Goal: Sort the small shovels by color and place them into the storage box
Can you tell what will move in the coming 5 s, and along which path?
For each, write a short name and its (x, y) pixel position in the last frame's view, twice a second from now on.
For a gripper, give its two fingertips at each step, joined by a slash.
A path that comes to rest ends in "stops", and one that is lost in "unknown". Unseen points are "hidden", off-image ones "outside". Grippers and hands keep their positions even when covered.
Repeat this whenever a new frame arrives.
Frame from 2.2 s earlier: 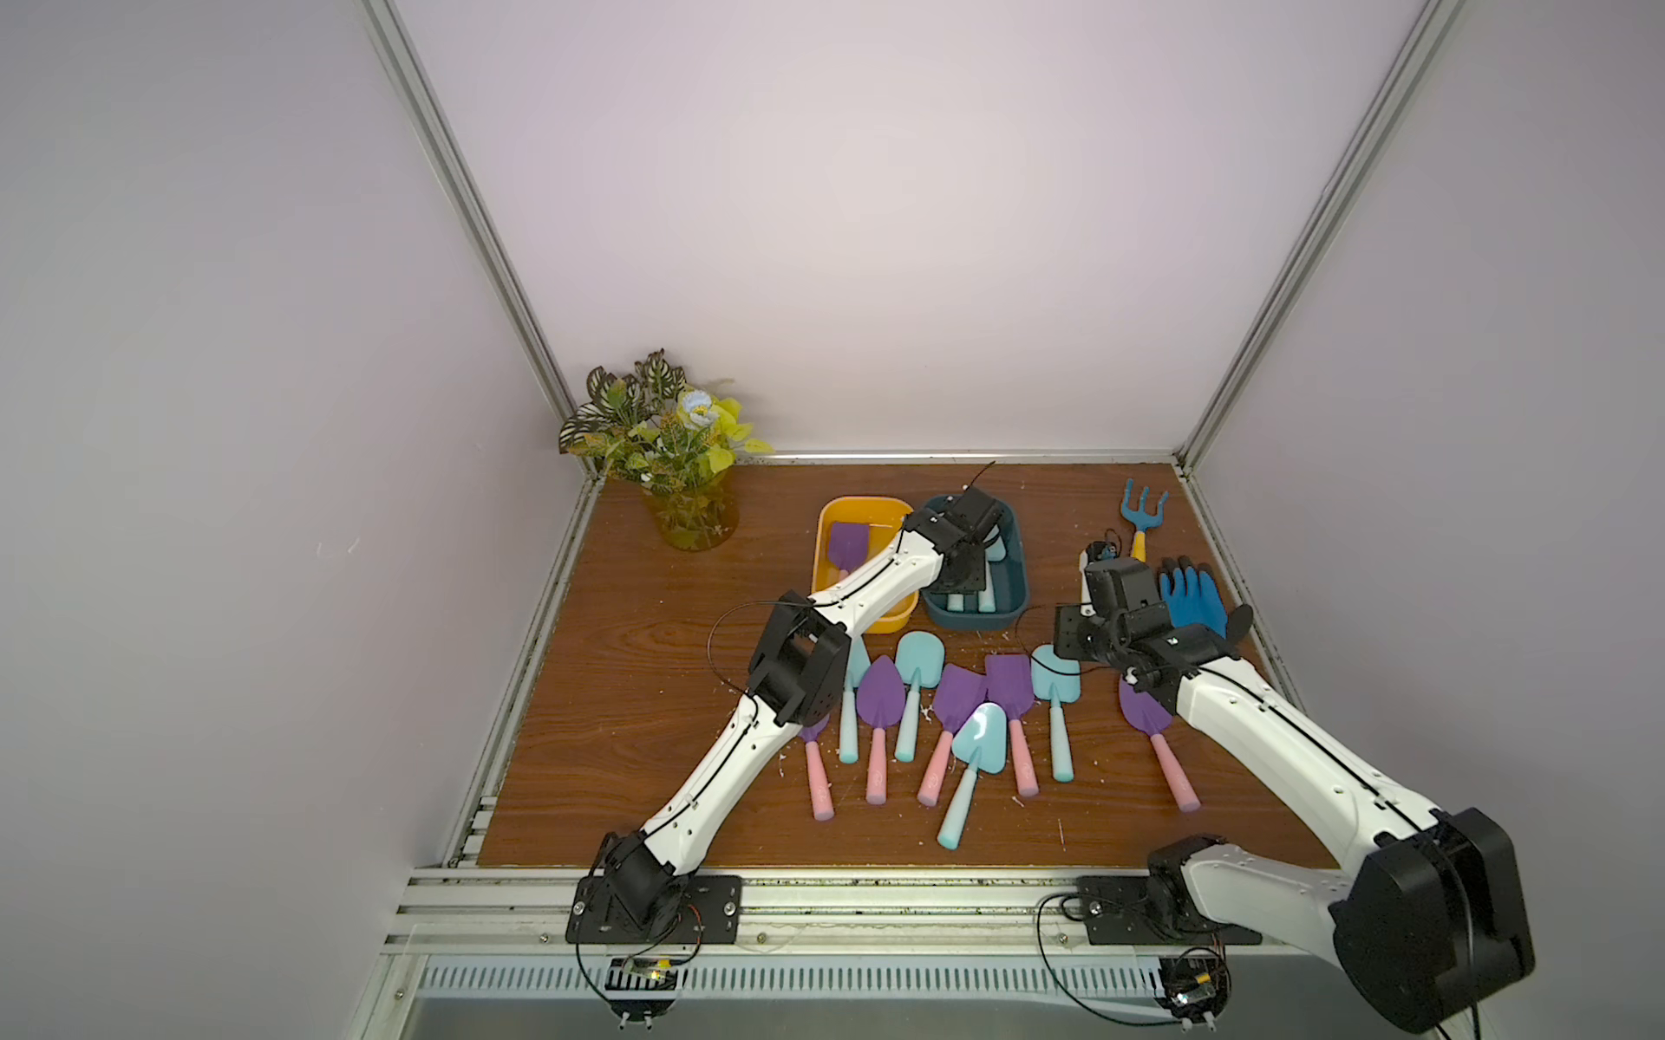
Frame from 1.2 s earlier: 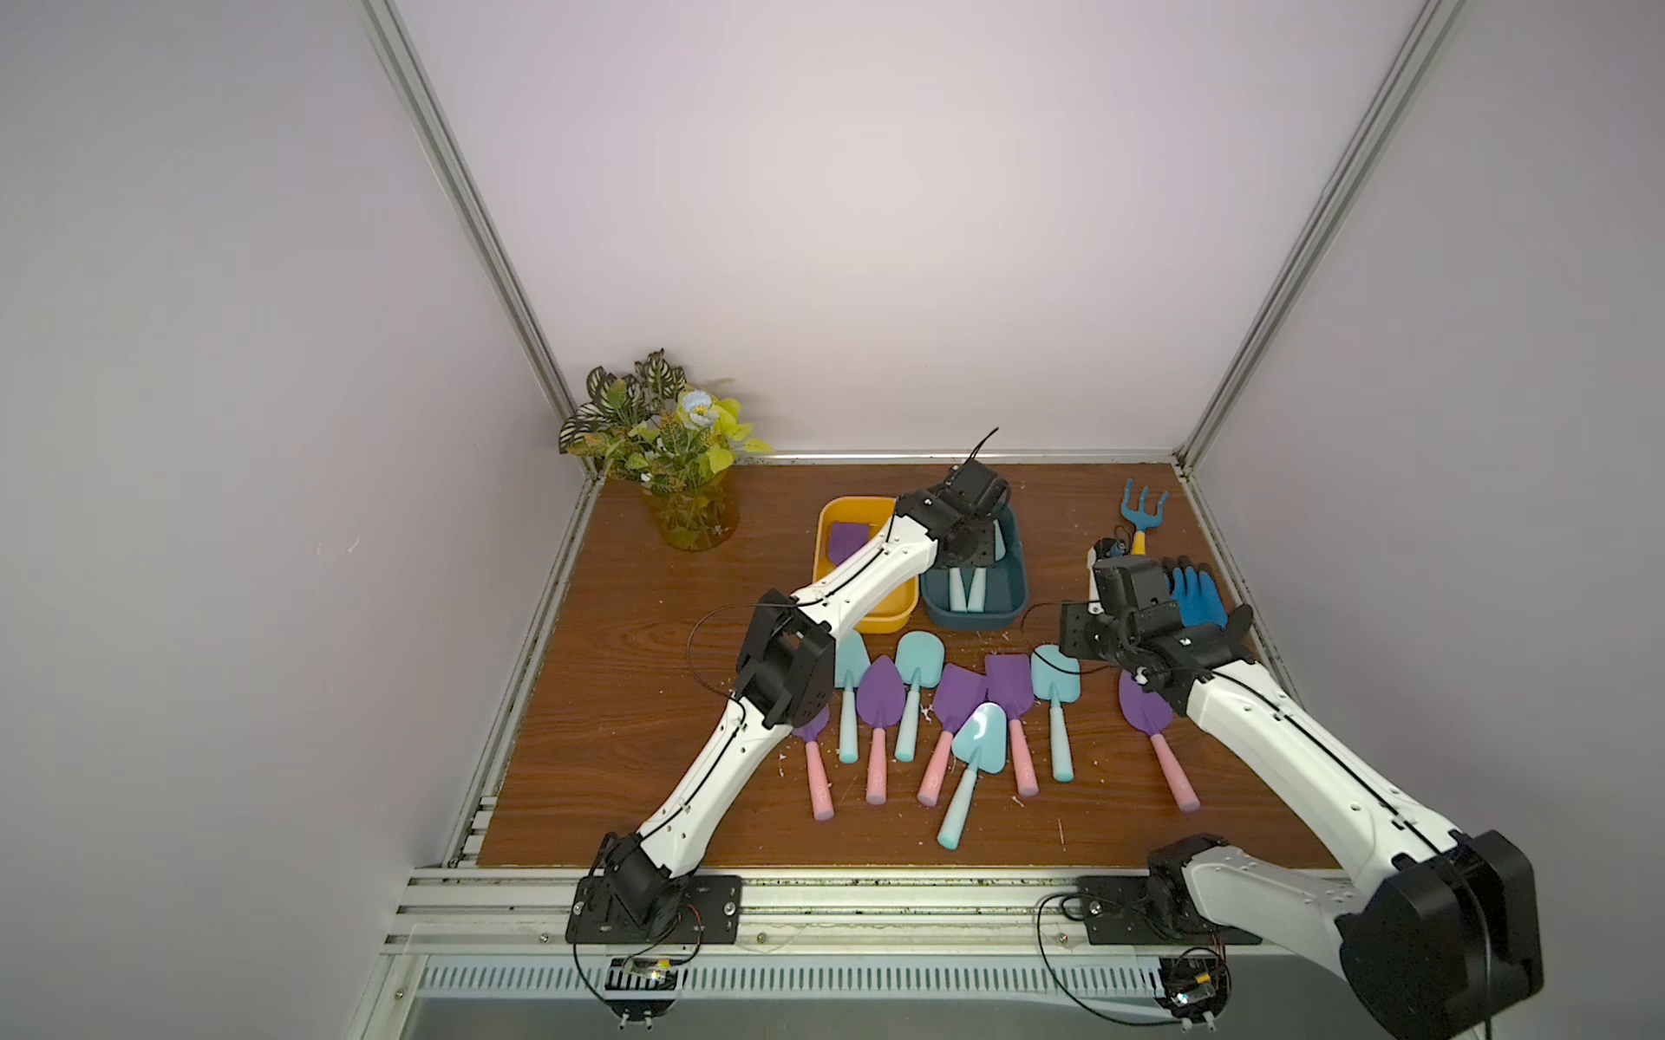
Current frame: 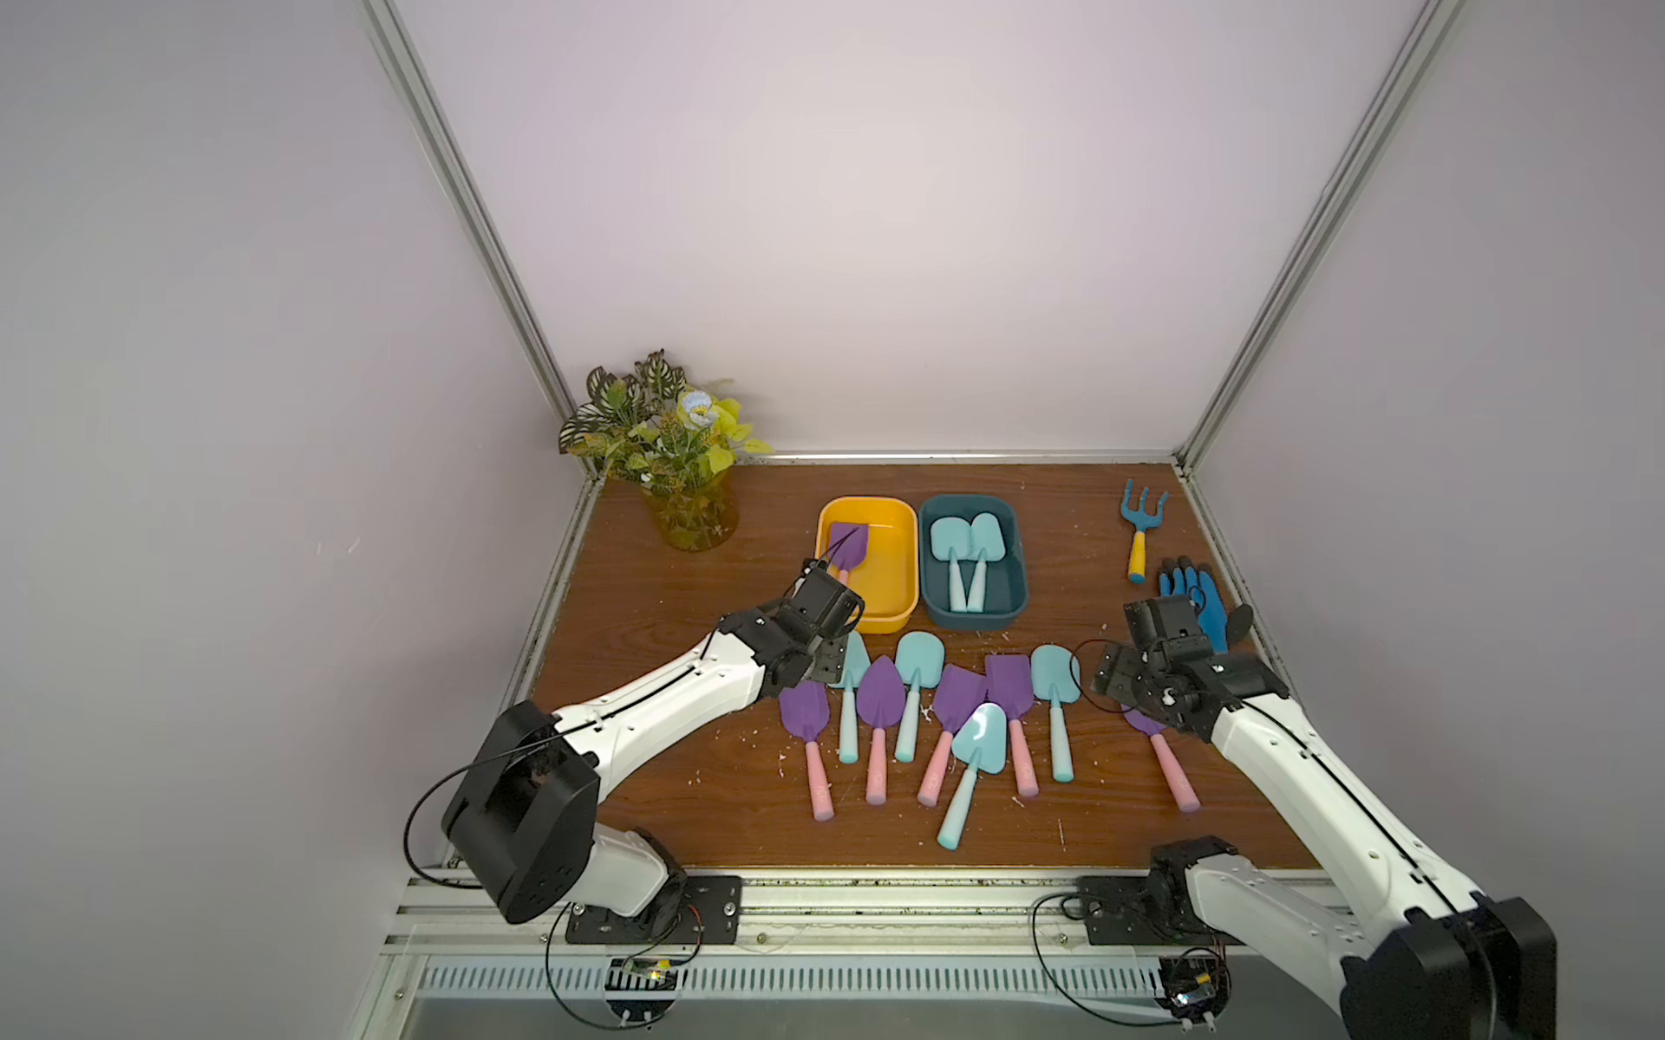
purple pointed shovel with pink handle: (1160, 733) (1160, 733) (1156, 733) (1149, 729) (1147, 725) (1147, 722) (1146, 718) (1143, 688) (1140, 621) (1019, 541) (929, 529)
robot's left gripper: (785, 642)/(830, 649) (773, 651)/(818, 656) (779, 649)/(825, 653) (779, 649)/(825, 653) (778, 649)/(825, 653) (778, 649)/(825, 653) (778, 647)/(824, 651) (773, 636)/(820, 640) (765, 636)/(812, 637) (755, 637)/(804, 637) (721, 641)/(771, 636)
robot's right gripper: (1106, 673)/(1168, 698) (1109, 699)/(1172, 738) (1114, 711)/(1173, 754) (1103, 723)/(1155, 762) (1104, 729)/(1145, 762) (1108, 731)/(1140, 760) (1111, 736)/(1132, 754) (1115, 729)/(1127, 739) (1118, 649)/(1131, 656) (1009, 568)/(1023, 571) (902, 547)/(915, 548)

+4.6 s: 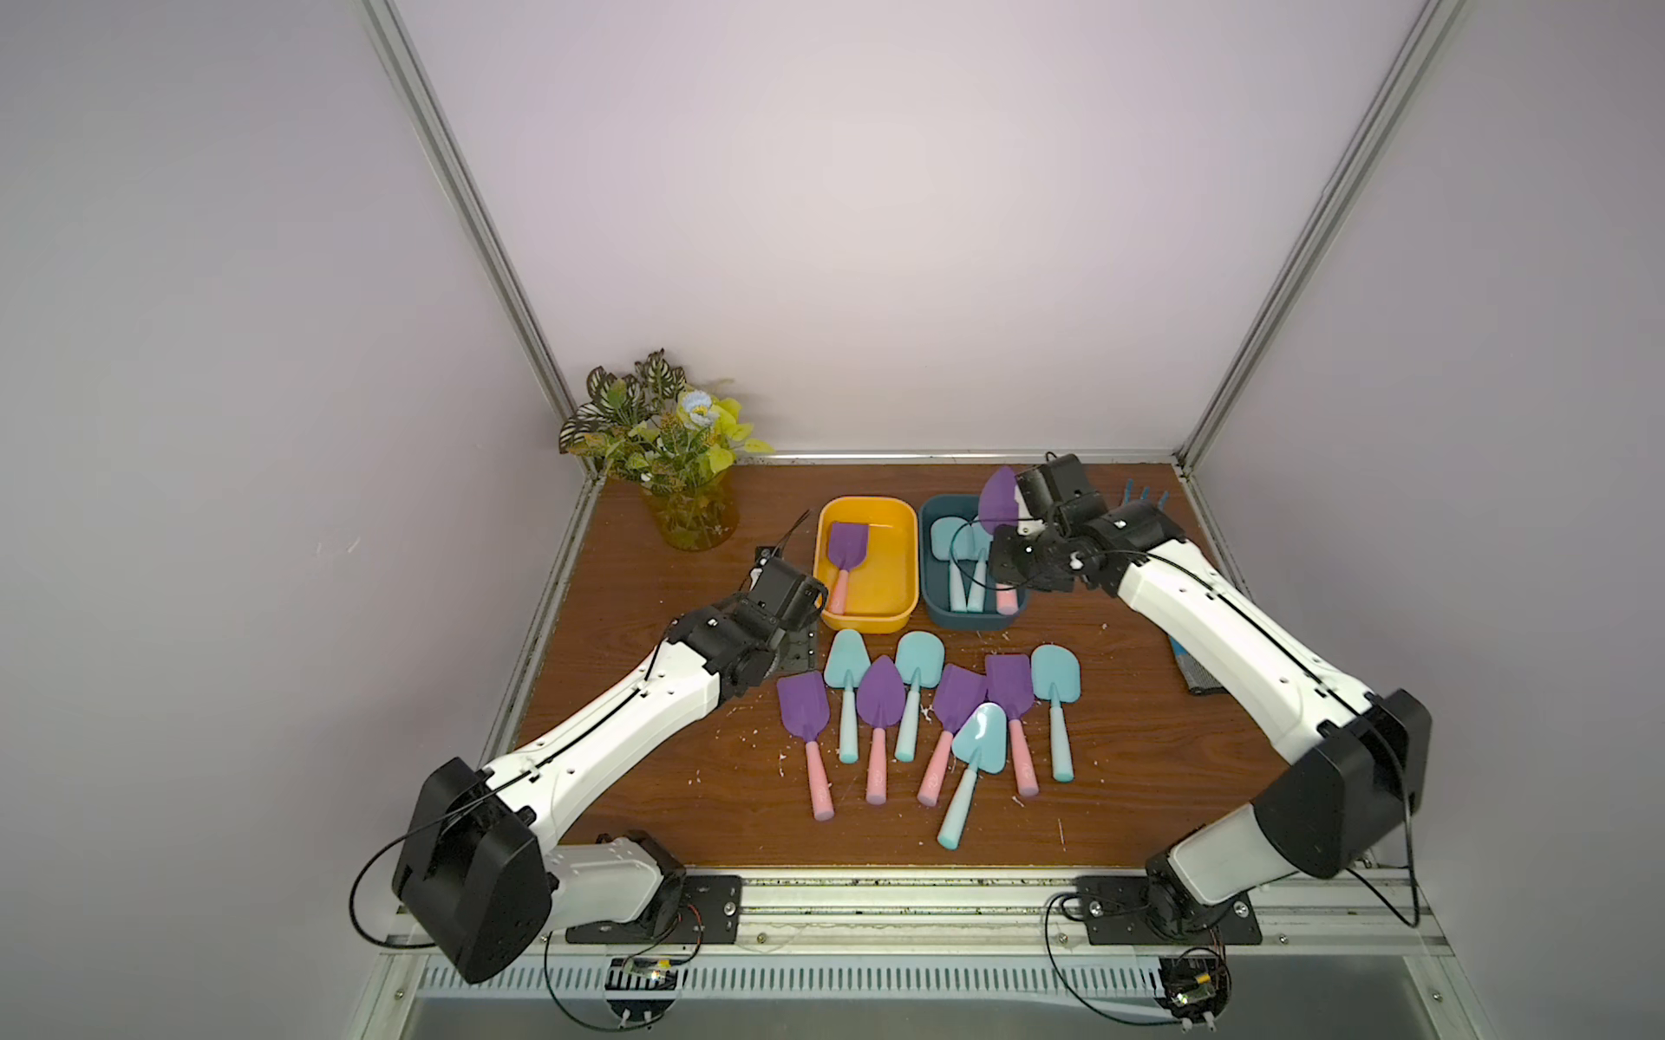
purple pointed shovel with pink handle: (1002, 530) (918, 529) (877, 533) (877, 540) (879, 544) stops
robot's left gripper: (753, 637)/(801, 636) (720, 645)/(770, 640) stops
robot's right gripper: (991, 563)/(1004, 566) (893, 547)/(906, 548) (862, 549)/(875, 550) (867, 552)/(879, 554) (872, 562)/(884, 564) (871, 564)/(883, 566) (872, 574)/(883, 576) (872, 576)/(883, 578) (871, 582)/(883, 584) (866, 572)/(882, 575) (868, 556)/(888, 557)

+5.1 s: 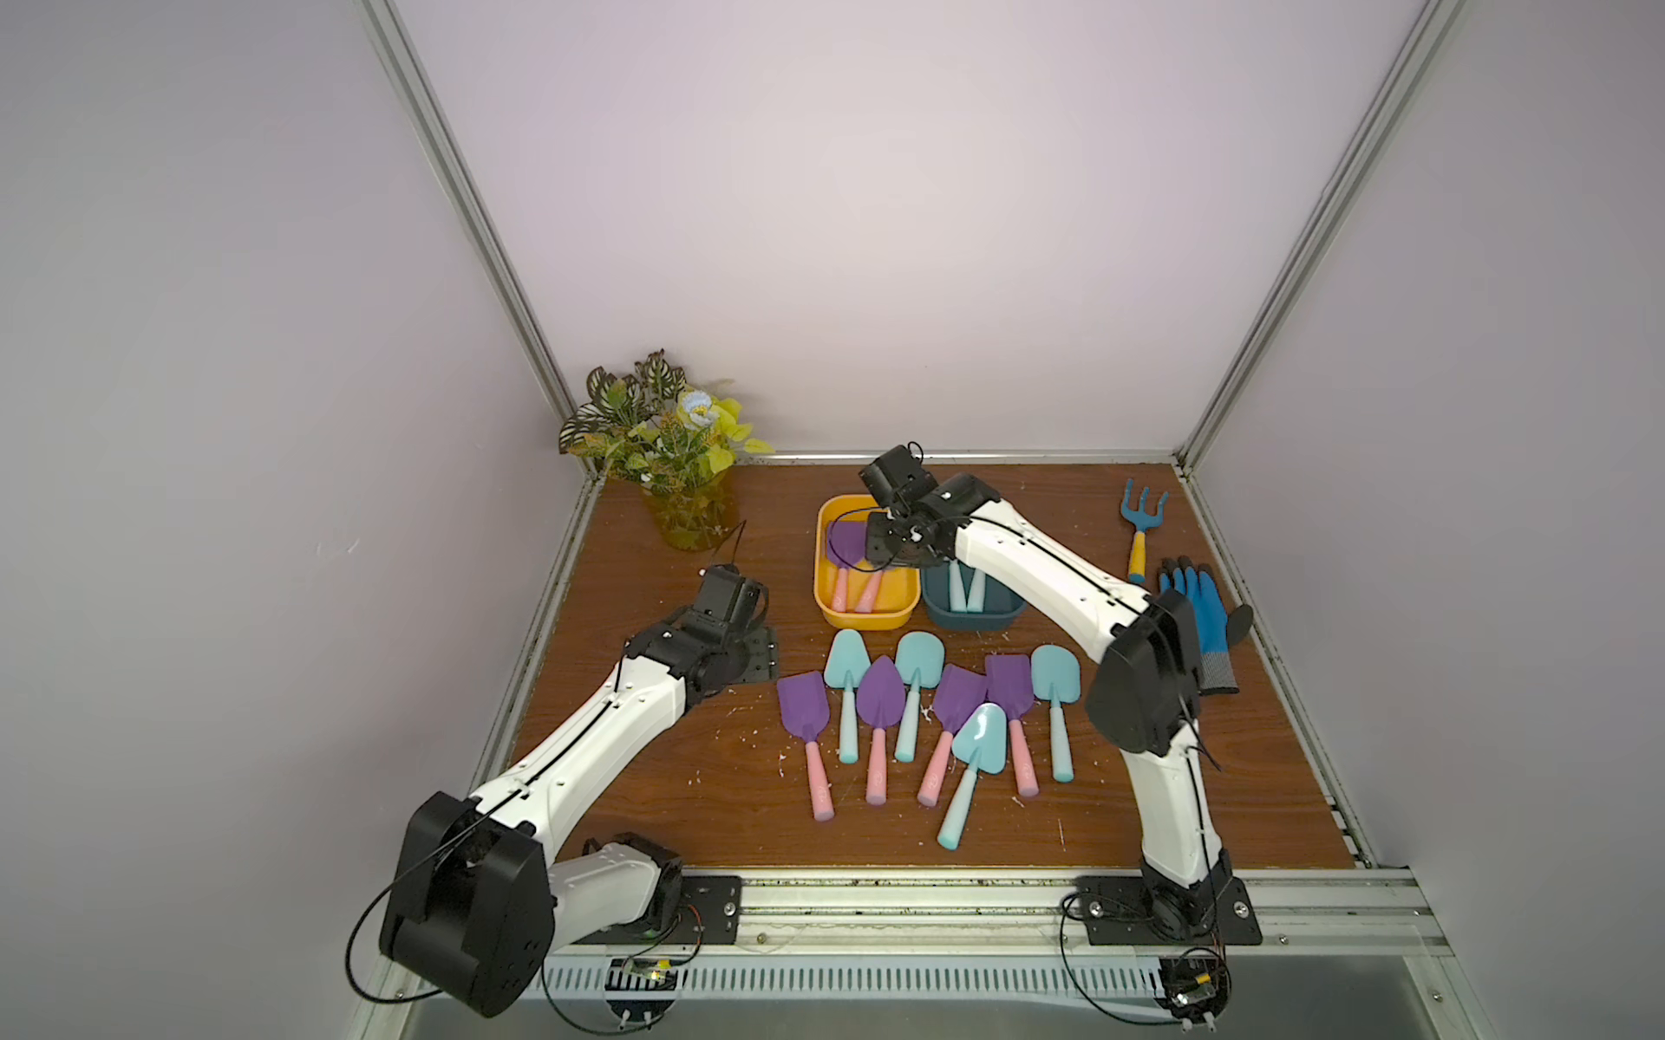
robot's left gripper: (722, 658)/(770, 653) (748, 669)/(790, 664) (777, 693)/(819, 690) (784, 713)/(828, 709) (784, 733)/(828, 731) (773, 752)/(817, 749) (783, 765)/(826, 764) (787, 778)/(825, 777) (791, 777)/(817, 776) (791, 773)/(805, 773) (788, 745)/(803, 745)
robot's right gripper: (879, 546)/(900, 547) (942, 606)/(964, 604) (1007, 619)/(1024, 618) (1031, 625)/(1051, 626) stops

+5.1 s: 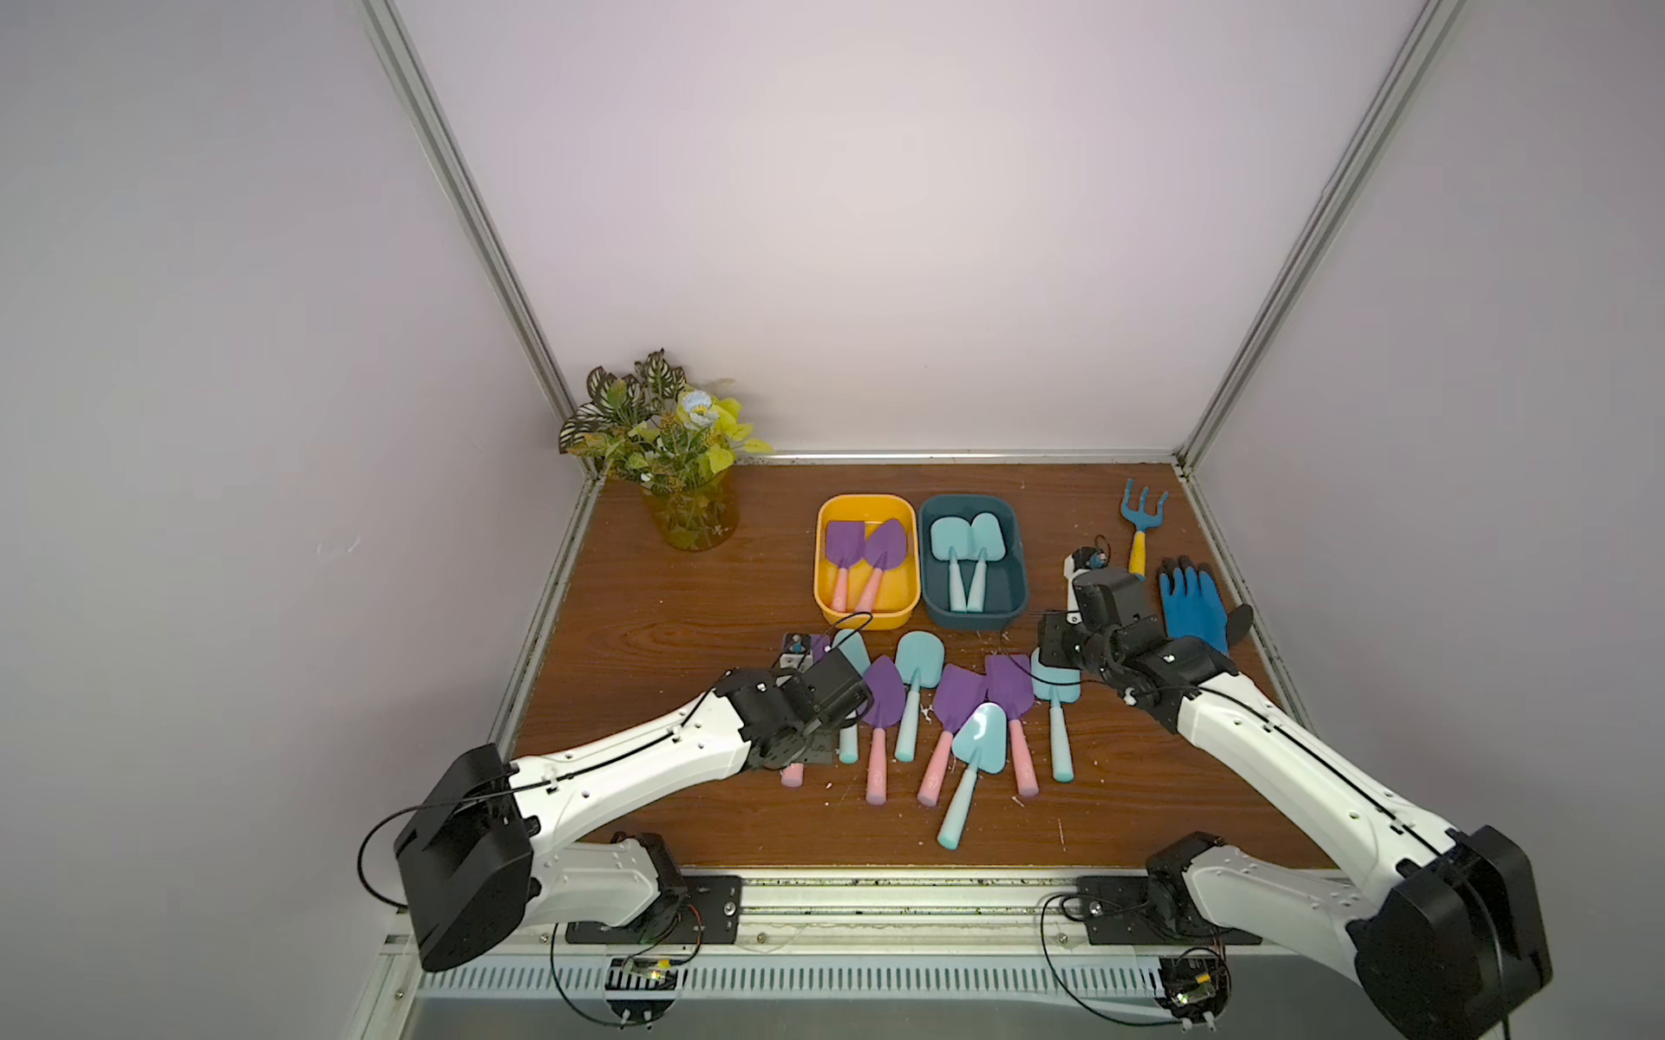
purple square shovel with pink handle: (801, 702) (843, 593) (866, 523) (863, 534) (862, 543) (864, 549) stops
robot's left gripper: (791, 734)/(805, 734) (833, 623)/(847, 625) (866, 546)/(880, 548) (855, 549)/(868, 551) (849, 561)/(861, 563) (851, 568)/(863, 570) (852, 572)/(864, 574) (853, 578)/(865, 580) (853, 578)/(865, 580) (853, 580)/(867, 582) (849, 565)/(875, 569)

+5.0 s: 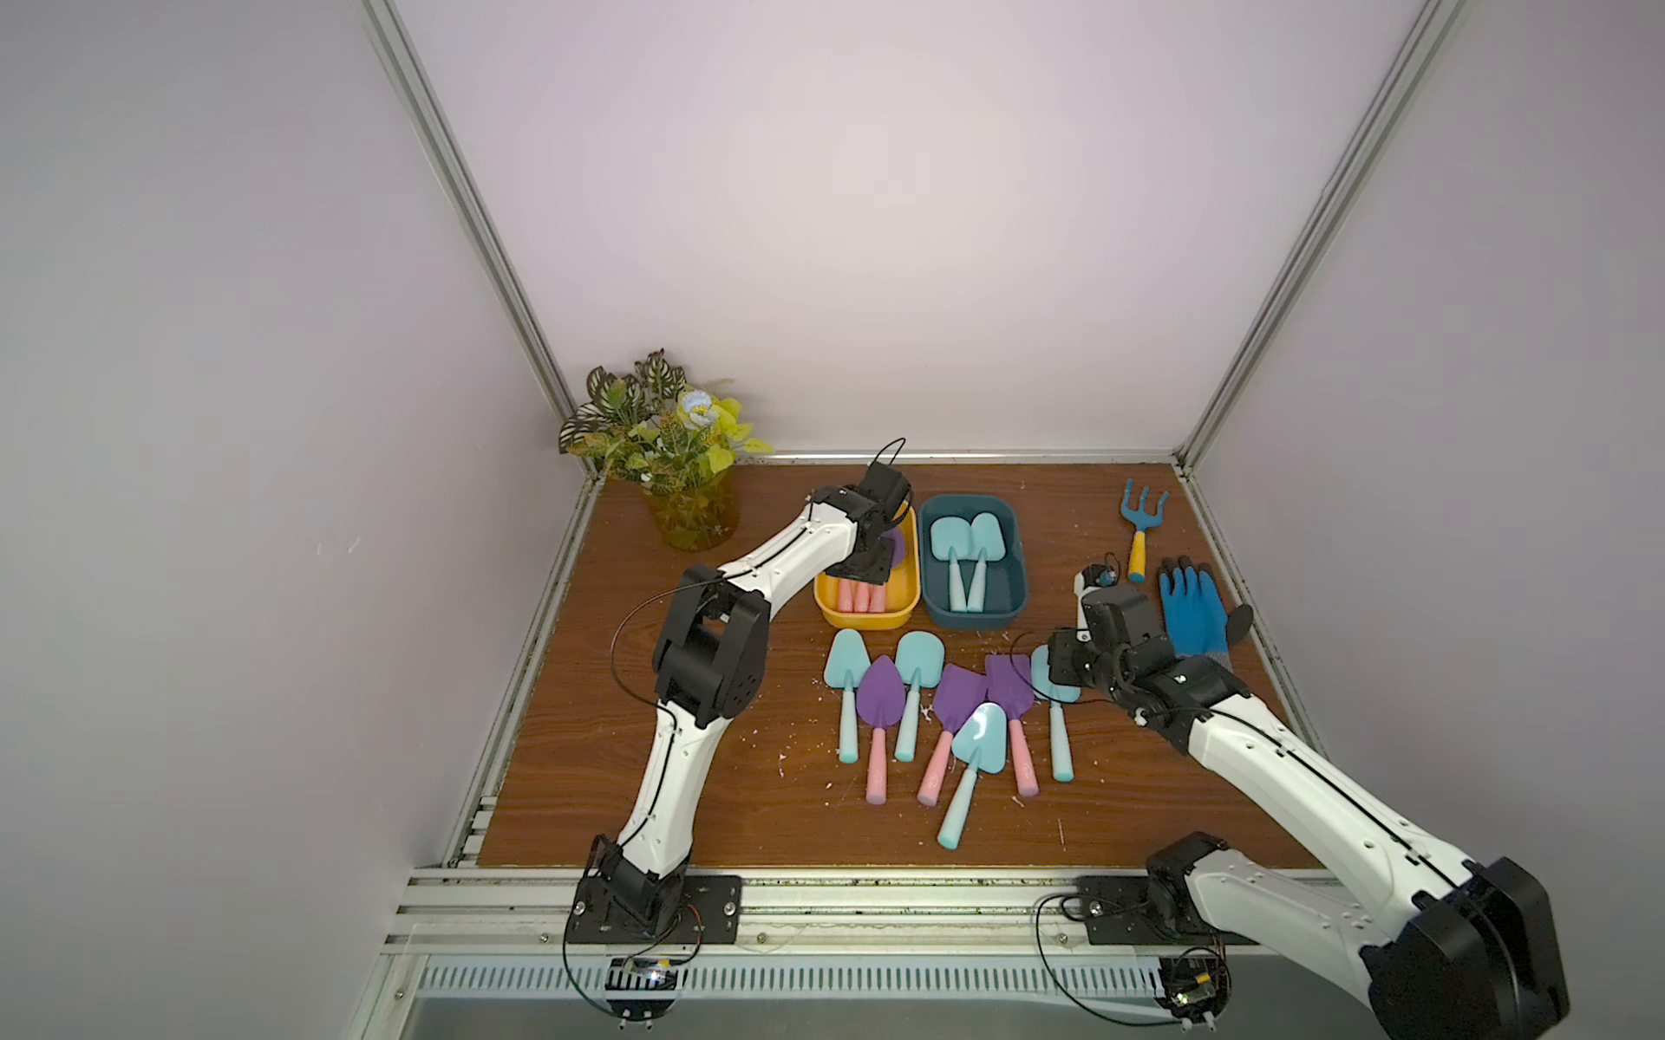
light blue shovel: (1056, 702) (1056, 702) (1056, 702) (1057, 702) (1058, 704) (1065, 693) (1057, 622) (1008, 541) (956, 543) stops
robot's left gripper: (849, 569)/(873, 573) (812, 533)/(849, 537) (768, 608)/(807, 613) (770, 613)/(810, 617) (770, 610)/(810, 613) (770, 615)/(811, 619) (765, 625)/(805, 628) stops
robot's right gripper: (1047, 642)/(1069, 644) (1046, 652)/(1073, 655) (1047, 700)/(1076, 705) (1044, 725)/(1073, 732) (1044, 734)/(1066, 740) (1054, 732)/(1067, 736) (1051, 657)/(1064, 660) (999, 564)/(1011, 567) (949, 557)/(960, 557) (953, 571)/(965, 571) (956, 577)/(967, 576)

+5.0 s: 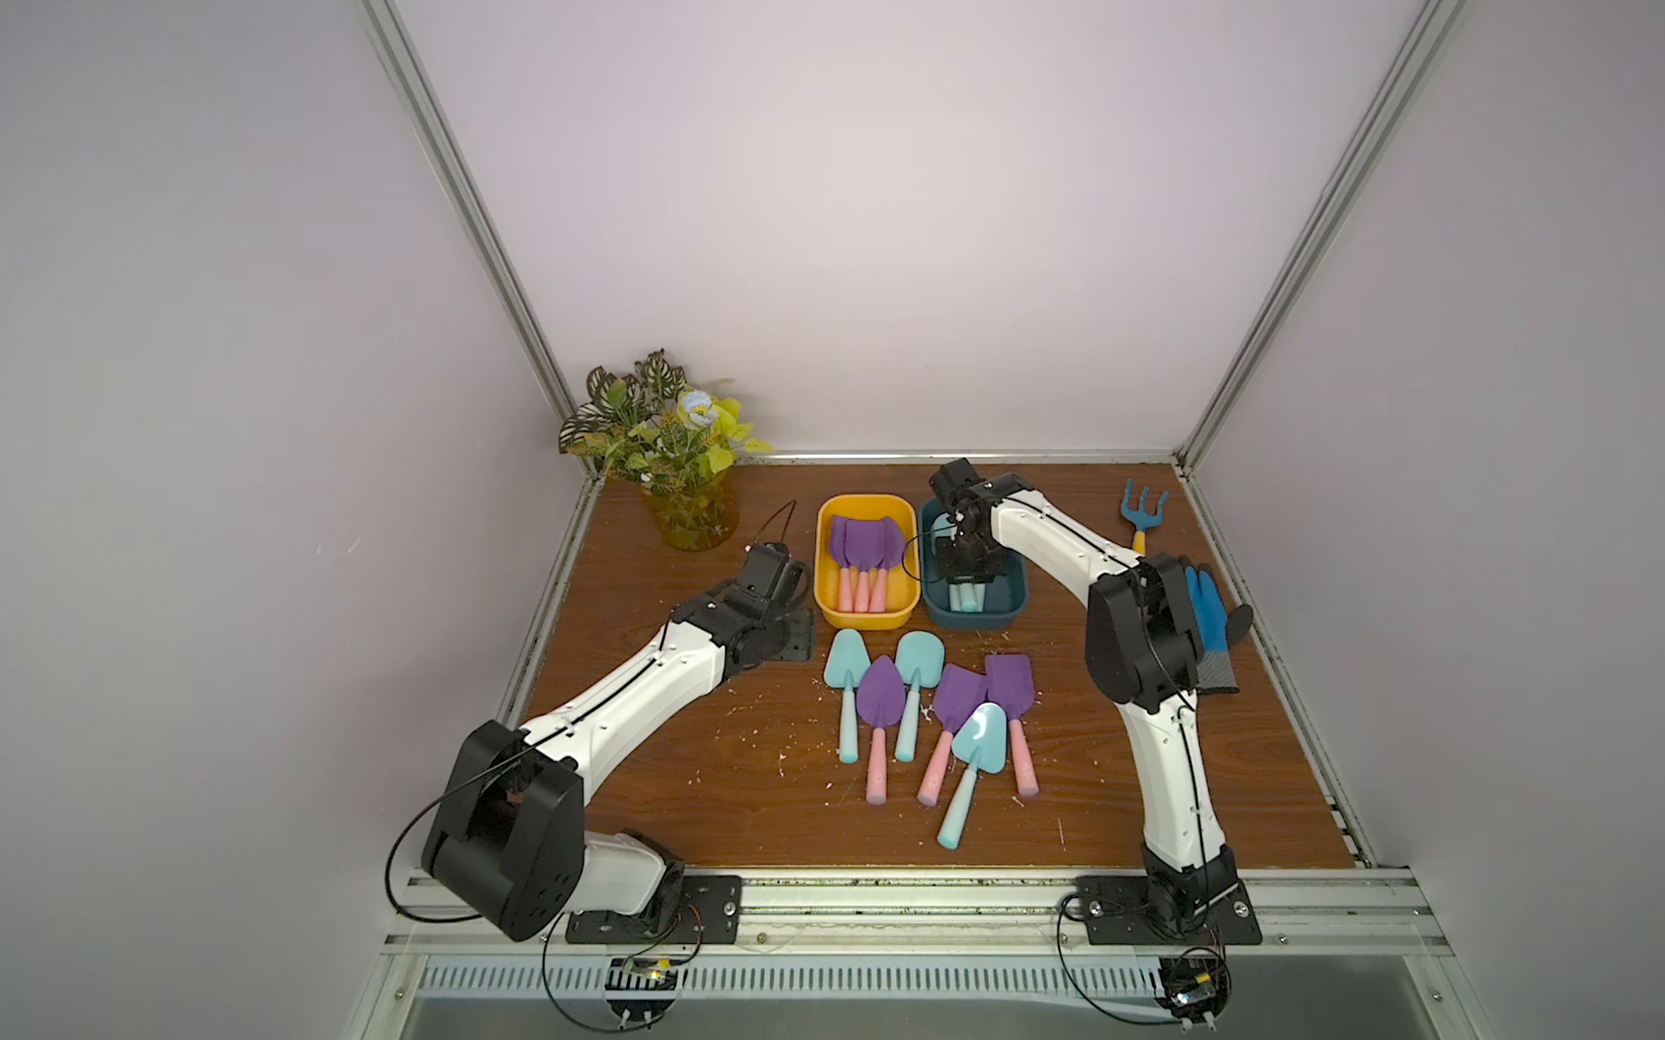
robot's left gripper: (768, 633)/(808, 634) (768, 632)/(808, 633) (768, 632)/(808, 633) (767, 632)/(807, 633) (763, 632)/(804, 633) (789, 654)/(828, 659) (838, 715)/(877, 721) (856, 760)/(895, 767) (862, 772)/(905, 781) (858, 780)/(899, 790) (855, 783)/(895, 795)
robot's right gripper: (956, 577)/(967, 576) (957, 578)/(969, 577) (954, 577)/(972, 576) (952, 573)/(977, 572) (968, 541)/(998, 542) (1003, 588)/(1034, 589) (1031, 619)/(1063, 619) stops

